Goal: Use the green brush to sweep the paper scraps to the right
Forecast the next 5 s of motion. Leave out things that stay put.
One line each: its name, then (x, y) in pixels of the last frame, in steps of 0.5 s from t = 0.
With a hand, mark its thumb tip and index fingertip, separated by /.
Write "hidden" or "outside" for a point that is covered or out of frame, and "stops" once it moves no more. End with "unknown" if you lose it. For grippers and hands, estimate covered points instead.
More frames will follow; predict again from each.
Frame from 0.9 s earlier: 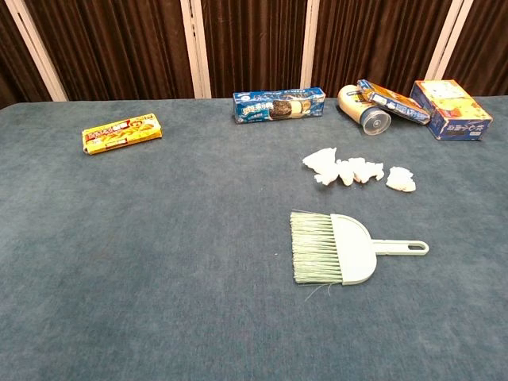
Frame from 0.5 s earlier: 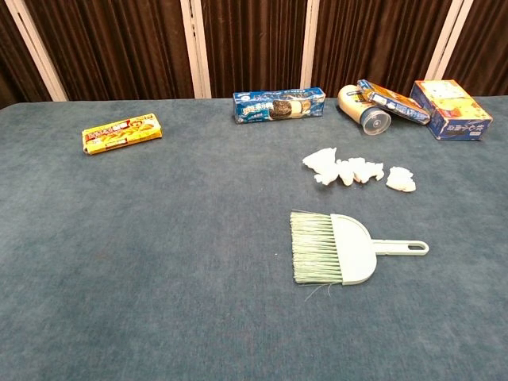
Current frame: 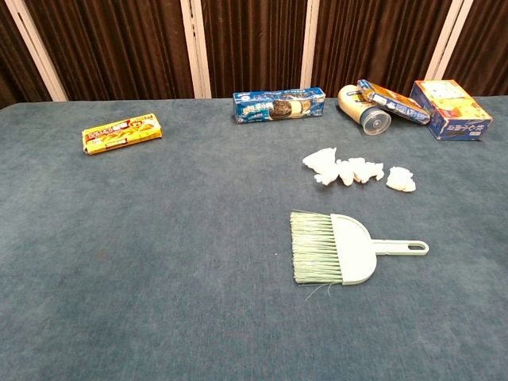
green hand brush: (349, 248) (349, 248) (349, 248) (349, 248) (350, 248) (350, 244) (346, 220) (336, 185) (374, 161) (482, 125) (423, 138)
large white paper scrap: (320, 160) (320, 160) (320, 160) (320, 160) (320, 160) (320, 160) (320, 160) (320, 160) (333, 158) (404, 142) (402, 146)
small white paper scrap: (327, 175) (327, 175) (327, 175) (327, 175) (327, 175) (327, 175) (327, 175) (327, 175) (343, 171) (398, 163) (397, 163)
oblong white paper scrap: (344, 172) (344, 172) (344, 172) (344, 172) (344, 172) (344, 172) (344, 172) (344, 172) (356, 172) (414, 182) (414, 182)
twisted white paper scrap: (366, 170) (366, 170) (366, 170) (366, 170) (366, 170) (366, 170) (366, 170) (366, 170) (372, 168) (425, 156) (429, 153)
round white paper scrap: (401, 179) (401, 179) (401, 179) (401, 179) (401, 179) (401, 179) (401, 179) (401, 179) (401, 179) (430, 169) (430, 169)
right robot hand: outside (458, 240)/(433, 204) (416, 255)/(400, 226) (393, 256)/(382, 230) (393, 259)/(385, 238) (391, 253)/(388, 236) (389, 221)/(386, 203) (375, 181)/(372, 165) (414, 155)/(410, 141) outside outside

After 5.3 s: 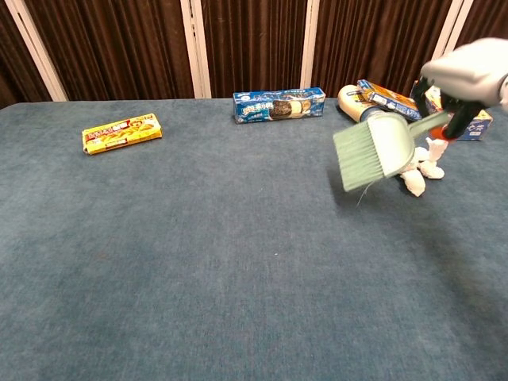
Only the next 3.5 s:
green hand brush: (388, 146) (423, 163) (484, 130) (464, 130) (376, 180) (327, 199) (348, 182) (357, 196)
large white paper scrap: (401, 148) (413, 150) (438, 149) (449, 148) stops
small white paper scrap: (396, 163) (404, 162) (425, 157) (422, 154) (412, 153) stops
oblong white paper scrap: (414, 182) (422, 180) (448, 186) (461, 188) stops
twisted white paper scrap: (432, 152) (436, 154) (458, 162) (470, 166) stops
round white paper scrap: (430, 169) (433, 169) (440, 170) stops
right robot hand: (432, 133)/(425, 116) (466, 149)/(460, 135) outside (491, 127)/(485, 109) (426, 169)/(421, 150) (370, 207)/(355, 172) (424, 197)/(389, 132) (483, 189)/(445, 115)

